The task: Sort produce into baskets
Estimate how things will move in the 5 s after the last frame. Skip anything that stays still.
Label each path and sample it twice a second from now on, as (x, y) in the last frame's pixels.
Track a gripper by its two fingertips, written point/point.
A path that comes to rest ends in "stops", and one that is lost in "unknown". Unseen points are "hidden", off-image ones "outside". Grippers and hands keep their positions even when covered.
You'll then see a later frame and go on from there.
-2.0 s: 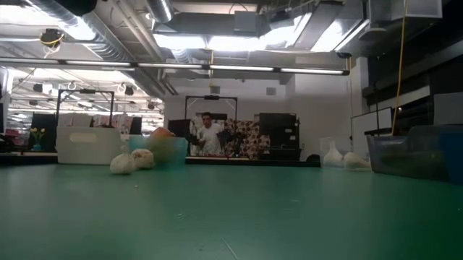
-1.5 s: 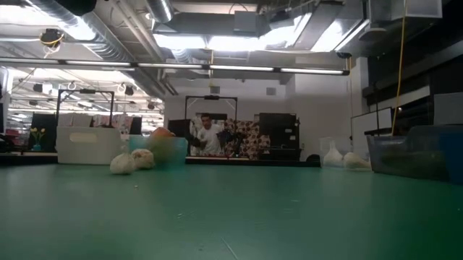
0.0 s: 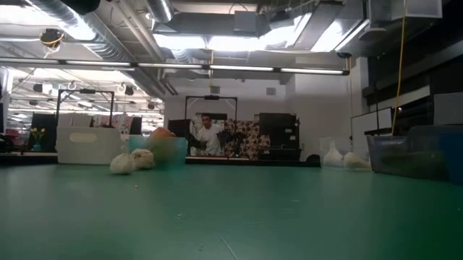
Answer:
small white garlic bulb: hidden hidden (231, 8) (315, 100) (335, 137) (336, 154) stops
round beige garlic bulb: (143, 159) (143, 159) (143, 159) (143, 159) (143, 159) (143, 159) (143, 159) (151, 149) (161, 137) (169, 128) hidden
robot's left gripper: outside outside (211, 23)/(223, 8) (204, 51)/(216, 38) (200, 61)/(211, 49) (157, 105)/(171, 101) (142, 131)/(164, 134) (124, 160)/(148, 166) (136, 166)/(150, 168) (175, 120)/(184, 117) (216, 6)/outside
robot's right gripper: outside outside (233, 10)/(237, 12) (301, 100)/(306, 99) (333, 137)/(341, 136) (322, 134)/(342, 135) (322, 134)/(342, 135) (324, 134)/(344, 136) (322, 134)/(342, 136) (316, 111)/(335, 118) outside/(301, 18)

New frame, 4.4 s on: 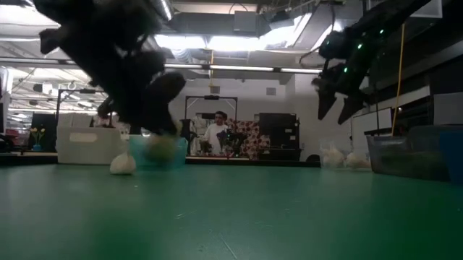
round beige garlic bulb: (169, 128) hidden hidden hidden hidden hidden hidden (257, 26) (306, 73) (355, 119) (354, 160)
robot's left gripper: (164, 135)/(174, 134) (214, 28)/(219, 18) outside outside outside outside outside (218, 43)/(230, 31) (214, 65)/(227, 53) (211, 73)/(224, 61) (200, 96)/(208, 86)
robot's right gripper: (319, 122)/(339, 126) (302, 13)/(304, 39) outside outside outside outside outside outside (318, 62)/(325, 63) (343, 117)/(355, 118) (334, 116)/(355, 118)

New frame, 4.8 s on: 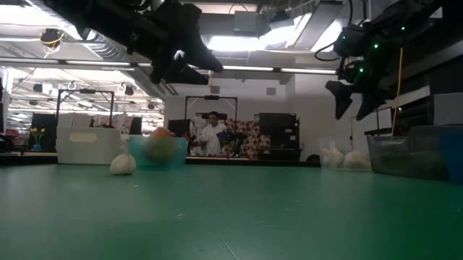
robot's left gripper: (209, 80)/(222, 69) (163, 117)/(172, 114) (129, 125)/(136, 121) (129, 167)/(137, 169) (133, 171)/(139, 171) (164, 112)/(170, 108) (209, 9)/outside (212, 20)/(211, 8) (212, 25)/(212, 14) stops
robot's right gripper: (337, 120)/(357, 121) (331, 115)/(351, 119) (331, 116)/(352, 119) (331, 116)/(351, 120) (328, 112)/(348, 119) (307, 46)/(313, 69) outside/(281, 10) outside/(236, 15) outside/(204, 17) outside/(198, 22) outside/(198, 25)

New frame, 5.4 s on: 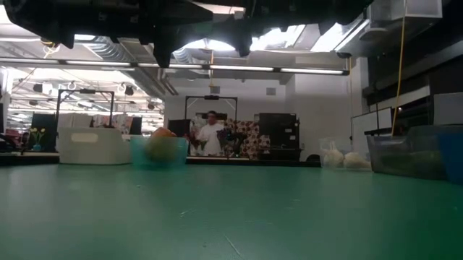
white garlic bulb with stem: hidden hidden hidden hidden (284, 91) (336, 118) (349, 134) (348, 147) (347, 157) stops
robot's left gripper: (213, 28)/(212, 16) (213, 28)/(212, 17) (213, 29)/(212, 18) (210, 53)/(211, 32) (204, 83)/(208, 62) (202, 86)/(207, 65) (203, 86)/(207, 66) (196, 32)/(194, 3) outside (115, 14)/outside (99, 12)/outside
robot's right gripper: outside/(196, 30) (194, 8)/(195, 23) (194, 13)/(195, 18) (195, 14)/(195, 19) (248, 80)/(251, 81) (329, 117)/(332, 116) (340, 134)/(350, 132) (317, 90)/(333, 98) outside/(380, 3) (381, 11)/(368, 41) (367, 54)/(353, 81)

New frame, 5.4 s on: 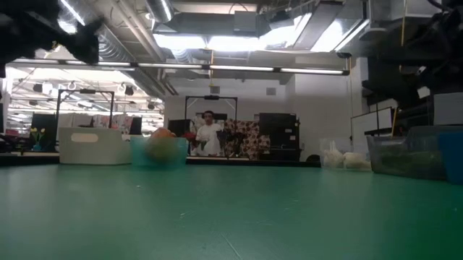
robot's left gripper: (99, 13)/outside (127, 67)/(119, 51) (126, 69)/(117, 50) (126, 74)/(117, 55) stops
robot's right gripper: (377, 64)/(362, 88) (367, 88)/(364, 103) (366, 85)/(363, 101) outside/(385, 20) (401, 45)/(371, 63) stops

